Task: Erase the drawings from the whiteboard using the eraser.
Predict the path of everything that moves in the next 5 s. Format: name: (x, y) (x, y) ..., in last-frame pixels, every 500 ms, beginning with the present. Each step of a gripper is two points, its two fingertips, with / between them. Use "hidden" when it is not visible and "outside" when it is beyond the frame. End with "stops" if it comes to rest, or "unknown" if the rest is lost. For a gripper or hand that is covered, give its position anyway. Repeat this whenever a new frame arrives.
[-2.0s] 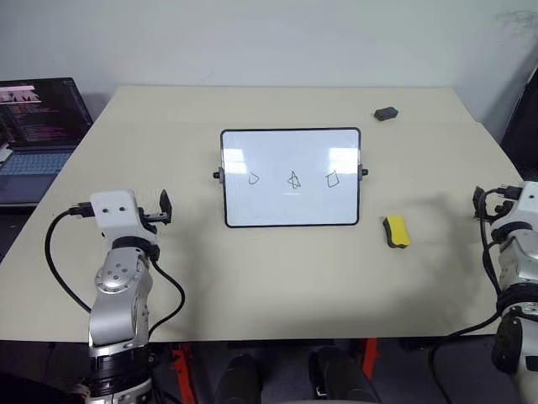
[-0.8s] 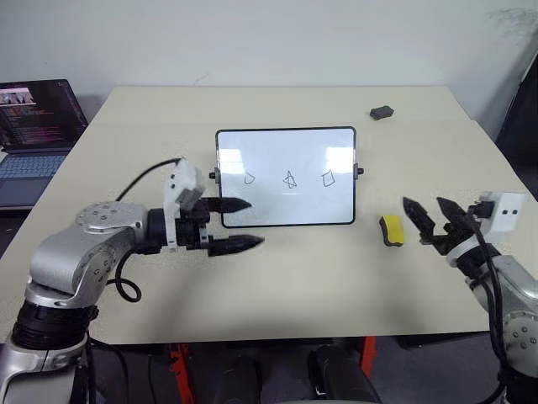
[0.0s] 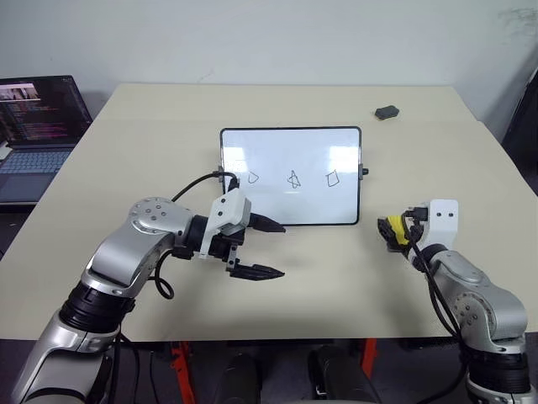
yellow and black eraser: (396, 231) (396, 231) (399, 231) (391, 198) (379, 159) (352, 159) (331, 183) (319, 204) (324, 204) (328, 205) (336, 169)
left gripper: (286, 231)/(285, 274) (286, 229)/(286, 272) (282, 229)/(284, 271) (270, 217)/(280, 253) (255, 198)/(275, 229) (250, 192)/(273, 221) (251, 187)/(273, 216) (250, 189)/(273, 217) (249, 191)/(271, 219) stops
right gripper: (378, 219)/(413, 219) (380, 217)/(412, 217) (386, 221)/(407, 219) (377, 190)/(398, 188) (365, 151)/(387, 148) (338, 153)/(359, 149) (317, 177)/(335, 173) (306, 200)/(323, 193) (310, 201)/(328, 194) (314, 202)/(332, 194) (323, 166)/(342, 159)

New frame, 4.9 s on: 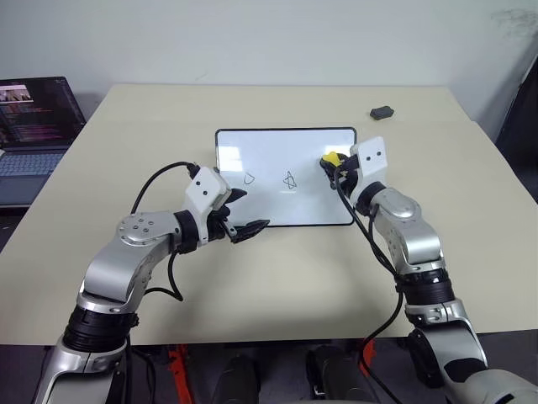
yellow and black eraser: (335, 164) (341, 189) (335, 203) (346, 203) (346, 185) (323, 165) (297, 203) (293, 156) (285, 185) (287, 166) (290, 175)
left gripper: (247, 193)/(270, 221) (249, 193)/(272, 221) (251, 193)/(273, 221) (227, 196)/(256, 218) (207, 193)/(238, 212) (208, 183)/(239, 204) (213, 179)/(243, 201) (210, 182)/(239, 204) (209, 182)/(239, 205) (211, 181)/(241, 203) (214, 182)/(242, 205)
right gripper: (321, 161)/(340, 154) (329, 186)/(346, 178) (322, 200)/(340, 192) (331, 198)/(349, 190) (330, 179)/(349, 171) (309, 161)/(324, 151) (286, 203)/(294, 190) (278, 154)/(290, 139) (272, 185)/(282, 171) (273, 165)/(285, 152) (278, 175)/(290, 162)

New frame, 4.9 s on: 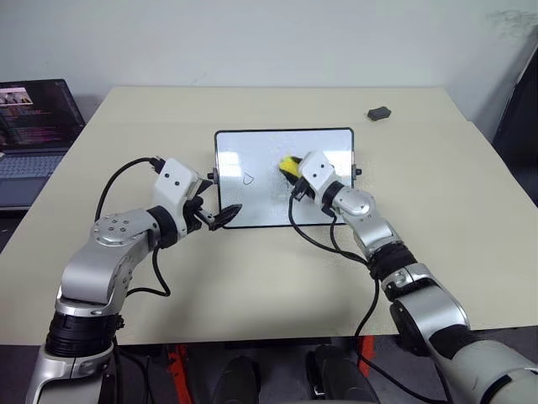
yellow and black eraser: (292, 169) (284, 197) (289, 198) (295, 191) (313, 185) (305, 182) (272, 171) (260, 168) (259, 175) (256, 165) (248, 199)
left gripper: (214, 182)/(242, 205) (214, 183)/(242, 205) (214, 183)/(243, 205) (214, 183)/(243, 205) (203, 186)/(234, 203) (189, 190)/(222, 204) (179, 194)/(214, 207) (191, 187)/(223, 204) (198, 187)/(229, 205) (201, 188)/(231, 206) (202, 189)/(232, 207)
right gripper: (280, 169)/(293, 157) (271, 198)/(281, 183) (277, 200)/(286, 186) (283, 192)/(294, 179) (297, 182)/(311, 171) (288, 179)/(301, 167) (258, 172)/(270, 157) (249, 171)/(260, 157) (249, 178)/(258, 164) (246, 167)/(255, 153) (238, 203)/(245, 188)

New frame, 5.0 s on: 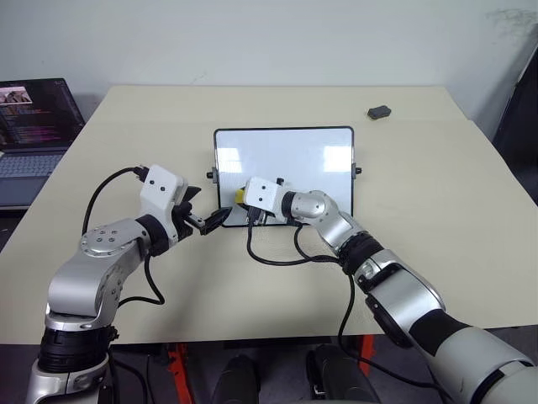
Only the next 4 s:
yellow and black eraser: (248, 199) (244, 179) (240, 188) (302, 182) (377, 199) (401, 225) (404, 232) stops
left gripper: (202, 189)/(232, 207) (202, 189)/(233, 208) (204, 190)/(234, 209) (220, 187)/(248, 209) (271, 203)/(287, 237) (305, 219)/(312, 261) (308, 222)/(316, 264) (280, 196)/(298, 230) (118, 185)/(167, 183)
right gripper: (238, 203)/(245, 188) (234, 182)/(243, 168) (230, 192)/(238, 177) (288, 181)/(302, 168) (362, 193)/(382, 186) (389, 215)/(410, 213) (391, 215)/(417, 214) (401, 180)/(437, 182) (485, 200)/(529, 204)

